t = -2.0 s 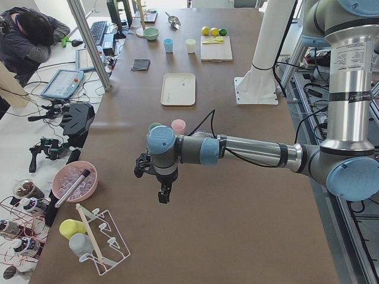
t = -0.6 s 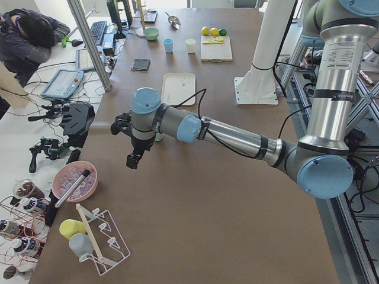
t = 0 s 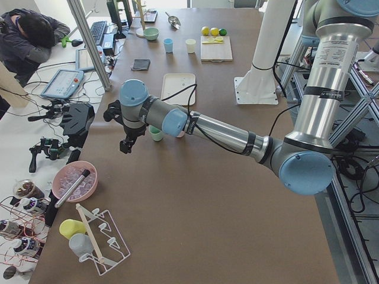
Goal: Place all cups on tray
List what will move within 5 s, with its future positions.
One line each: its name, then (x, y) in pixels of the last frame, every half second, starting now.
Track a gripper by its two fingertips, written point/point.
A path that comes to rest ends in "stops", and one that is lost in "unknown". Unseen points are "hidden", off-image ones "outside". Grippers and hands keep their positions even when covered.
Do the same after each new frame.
green cup: (156, 131) (156, 131) (156, 131) (156, 131) (158, 123) (160, 109) (164, 97) (168, 92) stops
robot's left gripper: (132, 148)/(144, 133) (144, 138)/(154, 124) (149, 136)/(156, 123) (151, 141)/(156, 131) (159, 132)/(159, 132) (158, 114)/(158, 113) (164, 99)/(164, 98) (167, 97)/(167, 97) (163, 97)/(166, 90) (152, 98)/(158, 86) (149, 101)/(156, 89)
robot's right gripper: outside (178, 10)/(179, 4) (177, 19)/(179, 13) (177, 19)/(179, 13) (177, 20)/(178, 14) (177, 20)/(178, 14) (177, 21)/(178, 15) (177, 21)/(179, 15) (175, 22)/(177, 16) (169, 28)/(170, 22) (168, 37)/(170, 32)

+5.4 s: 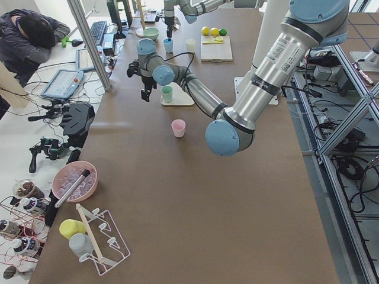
pink cup: (178, 128) (178, 128) (178, 128) (178, 128) (178, 128) (178, 128) (178, 128) (179, 120) (180, 108) (183, 98) (187, 92)
blue cup: (168, 46) (166, 48) (163, 50) (165, 57) (168, 66) (171, 72) stops
robot's left gripper: (148, 101)/(155, 90) (148, 106)/(155, 94) (153, 118)/(160, 106) (162, 127)/(169, 116) (166, 127)/(172, 116) (167, 129)/(173, 117) (173, 135)/(179, 124) (180, 134)/(182, 130) (180, 122)/(180, 121) (184, 101)/(184, 101) (186, 96)/(186, 95)
robot's right gripper: (171, 41)/(172, 37) (172, 43)/(172, 43) (166, 45)/(167, 45) (167, 54)/(167, 54) (173, 66)/(173, 65) (172, 71)/(176, 67) (167, 60)/(173, 55) (171, 40)/(175, 35) (178, 31)/(180, 26) (186, 30)/(189, 25) (188, 31)/(190, 26)

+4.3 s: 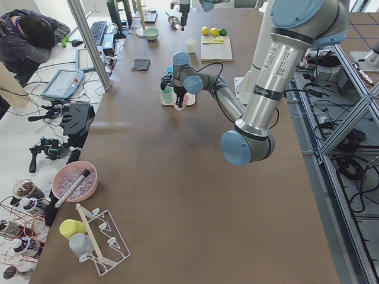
pink cup: (181, 102) (186, 92) (186, 92) (185, 94) (185, 94) (185, 94) (185, 94) (185, 94) hidden hidden hidden
cream cup: (191, 46) (191, 46) (191, 46) (191, 46) (191, 46) (189, 47) (187, 48) (185, 58) (186, 68) (186, 72) (186, 73)
robot's left gripper: (180, 108)/(180, 108) (186, 97)/(186, 96) (186, 96)/(186, 95) (179, 92)/(182, 83) (170, 89)/(175, 78) (168, 91)/(173, 80) (162, 97)/(169, 86) (152, 113)/(162, 103) (147, 124)/(158, 114) (145, 126)/(156, 115) (138, 141)/(149, 129)
robot's right gripper: (183, 31)/(186, 26) (188, 30)/(190, 25) (188, 32)/(190, 27) (190, 35)/(192, 30) (192, 40)/(194, 34) (194, 42)/(194, 41) (189, 44)/(189, 44) (189, 54)/(189, 54) (189, 65)/(189, 65) (186, 67)/(188, 64) (178, 54)/(182, 48)

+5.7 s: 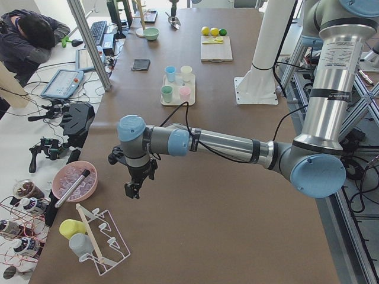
robot's left gripper: (137, 196)/(151, 179) (147, 215)/(158, 194) (151, 214)/(162, 193) (150, 210)/(162, 190) stops
robot's right gripper: (175, 21)/(176, 16) (188, 11)/(189, 6) (192, 9)/(194, 4) stops

